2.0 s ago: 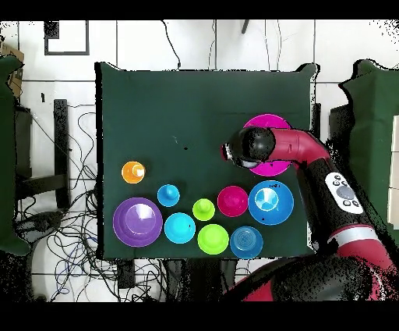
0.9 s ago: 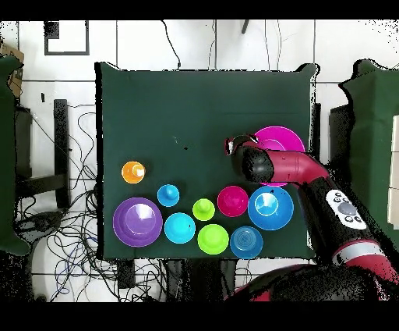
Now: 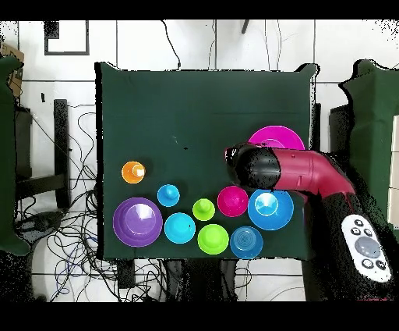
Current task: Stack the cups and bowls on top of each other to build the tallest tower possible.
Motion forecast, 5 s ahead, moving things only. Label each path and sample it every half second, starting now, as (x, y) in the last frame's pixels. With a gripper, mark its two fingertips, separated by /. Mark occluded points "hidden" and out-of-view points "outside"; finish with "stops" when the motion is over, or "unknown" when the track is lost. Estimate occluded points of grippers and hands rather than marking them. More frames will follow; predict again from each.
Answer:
gripper: (237, 150)/(250, 148) (243, 153)/(256, 151) (249, 160)/(262, 158) (247, 164)/(259, 161) (239, 165)/(251, 163) (238, 162)/(249, 159) (239, 155)/(251, 153) (239, 152)/(250, 150) (237, 155)/(249, 152) (241, 158)/(251, 155) (252, 154)/(253, 153)

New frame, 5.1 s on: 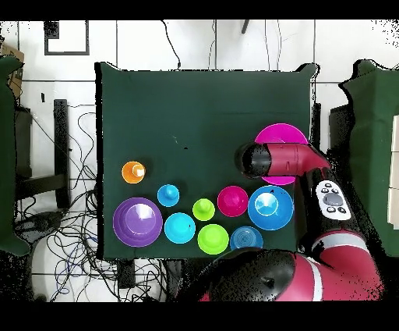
large pink bowl: (281, 154) (283, 152) (277, 141) (277, 142) (257, 145) (226, 147) (198, 145) (168, 137) (151, 135) (140, 140) (126, 152)
gripper: (252, 154)/(253, 153) (255, 152)/(255, 152) (251, 149)/(251, 149) (249, 147)/(249, 147) (234, 145)/(234, 145) (200, 148)/(200, 148) (175, 148)/(175, 148) (145, 136)/(145, 136) (128, 130)/(128, 130) (130, 136)/(130, 136) (117, 144)/(117, 144)

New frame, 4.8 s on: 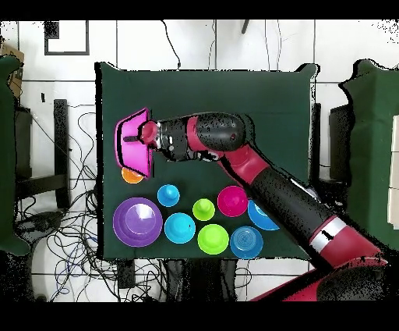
large pink bowl: (134, 143) (118, 161) (122, 175) (130, 170) (127, 166) (125, 162) (131, 157) (128, 153) (125, 152) (127, 151) (131, 151)
gripper: (124, 139)/(124, 139) (107, 164)/(107, 164) (115, 177)/(115, 177) (123, 172)/(123, 172) (119, 167)/(119, 167) (122, 164)/(122, 164) (132, 159)/(132, 159) (130, 156)/(130, 156) (129, 156)/(129, 156) (136, 155)/(136, 155) (137, 155)/(137, 155)

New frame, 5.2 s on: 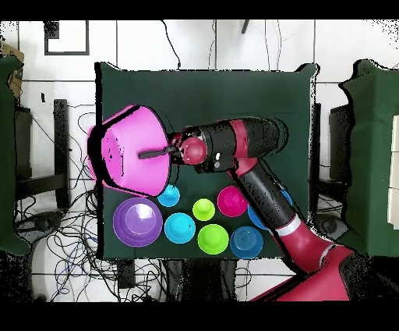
large pink bowl: (133, 151) (141, 144) (144, 146) (145, 150) (148, 148) (149, 157) (159, 161) (160, 159) (161, 154) (153, 149) (116, 133)
gripper: (139, 156)/(137, 155) (144, 158)/(140, 154) (146, 159)/(141, 154) (145, 161)/(140, 156) (144, 162)/(141, 156) (145, 175)/(146, 167) (154, 171)/(155, 164) (154, 170)/(155, 163) (153, 169)/(154, 163) (141, 152)/(141, 146) (101, 133)/(104, 128)

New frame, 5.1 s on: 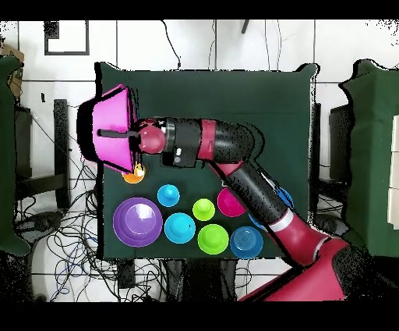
large pink bowl: (109, 130) (97, 147) (126, 166) (151, 154) (148, 149) (136, 142) (110, 147) (99, 161) (108, 163) (137, 163) (162, 149)
gripper: (99, 133)/(101, 129) (90, 160)/(92, 154) (115, 175)/(117, 169) (135, 165)/(139, 158) (131, 159)/(135, 153) (127, 155)/(132, 149) (97, 159)/(98, 153) (87, 174)/(87, 167) (95, 179)/(95, 173) (128, 172)/(134, 164) (149, 154)/(156, 147)

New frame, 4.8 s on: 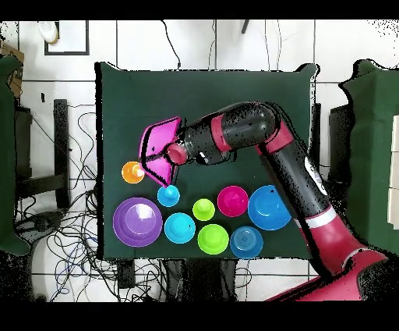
large pink bowl: (161, 151) (162, 147) (137, 154) (123, 168) (120, 170) (134, 165) (180, 146) (211, 129) (174, 112) (181, 103) (182, 101)
gripper: (145, 158)/(152, 151) (147, 154)/(153, 147) (127, 164)/(131, 156) (112, 179)/(113, 171) (112, 182)/(112, 174) (119, 181)/(124, 171) (157, 159)/(166, 149) (188, 137)/(199, 127) (203, 125)/(214, 115) (200, 124)/(211, 114) (188, 127)/(198, 118)

